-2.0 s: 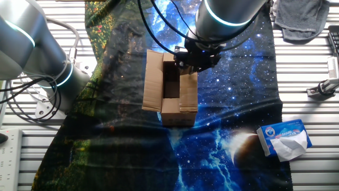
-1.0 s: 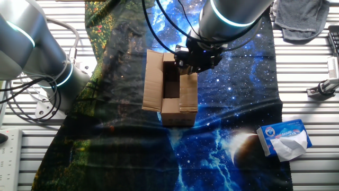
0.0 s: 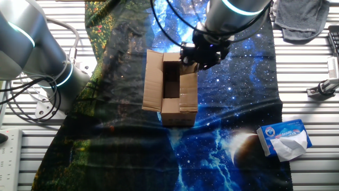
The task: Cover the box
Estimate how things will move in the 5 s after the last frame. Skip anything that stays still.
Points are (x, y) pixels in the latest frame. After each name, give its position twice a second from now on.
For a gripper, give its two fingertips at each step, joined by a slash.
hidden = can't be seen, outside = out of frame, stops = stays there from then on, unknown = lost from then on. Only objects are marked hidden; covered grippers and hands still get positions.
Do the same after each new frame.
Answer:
brown cardboard box: (173, 89) (173, 89) (173, 89) (173, 89) (173, 89) (173, 89) (172, 89) (173, 89) (175, 88) (179, 86) (183, 84)
gripper: (187, 69)/(192, 71) (185, 70)/(197, 73) (187, 69)/(198, 71) (187, 72)/(199, 73) (187, 74)/(198, 75) (190, 75)/(197, 75) (191, 75)/(194, 75) (193, 74)/(196, 74) (195, 72)/(198, 73) (198, 70)/(202, 71) (202, 68)/(205, 69)

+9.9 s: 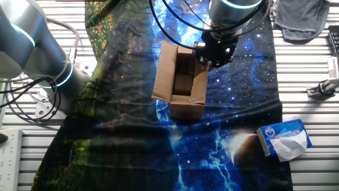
brown cardboard box: (183, 82) (192, 79) (202, 77) (206, 76) (210, 75) (212, 75) (215, 75) (216, 75) (218, 75) stops
gripper: (205, 68)/(208, 69) (214, 66)/(217, 67) (224, 62)/(227, 62) (227, 62)/(229, 62) (230, 61)/(233, 61) (231, 60)/(234, 61) (233, 59)/(236, 59) (233, 60)/(236, 60) (232, 60)/(238, 60) (229, 58)/(240, 58) (226, 51)/(238, 51)

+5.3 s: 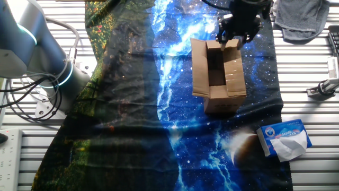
gripper: (222, 49)/(234, 48) (201, 54)/(213, 54) (190, 57)/(202, 57) (187, 59)/(199, 60) (185, 60)/(198, 60) (185, 63)/(197, 62) (191, 62)/(203, 61) (191, 62)/(203, 61) (194, 61)/(206, 60) (196, 60)/(209, 59) (200, 58)/(213, 57)

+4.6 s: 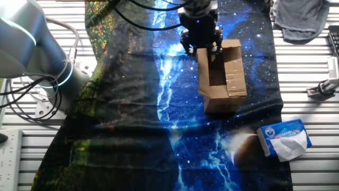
gripper: (198, 59)/(211, 58) (201, 58)/(213, 57) (206, 56)/(219, 55) (210, 54)/(223, 52) (212, 53)/(225, 52) (213, 55)/(225, 53) (213, 54)/(225, 52) (210, 50)/(223, 49) (215, 48)/(223, 47) (215, 47)/(222, 46) (219, 44)/(224, 44)

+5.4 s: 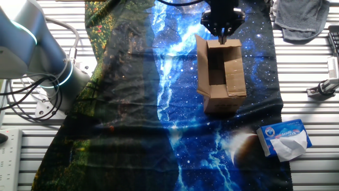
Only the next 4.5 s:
gripper: (221, 42)/(222, 42) (221, 44)/(221, 44) (221, 50)/(221, 50) (220, 53)/(220, 53) (219, 53)/(219, 53) (217, 54)/(217, 54) (217, 54)/(217, 54) (217, 55)/(217, 55) (217, 53)/(217, 53) (218, 49)/(218, 49)

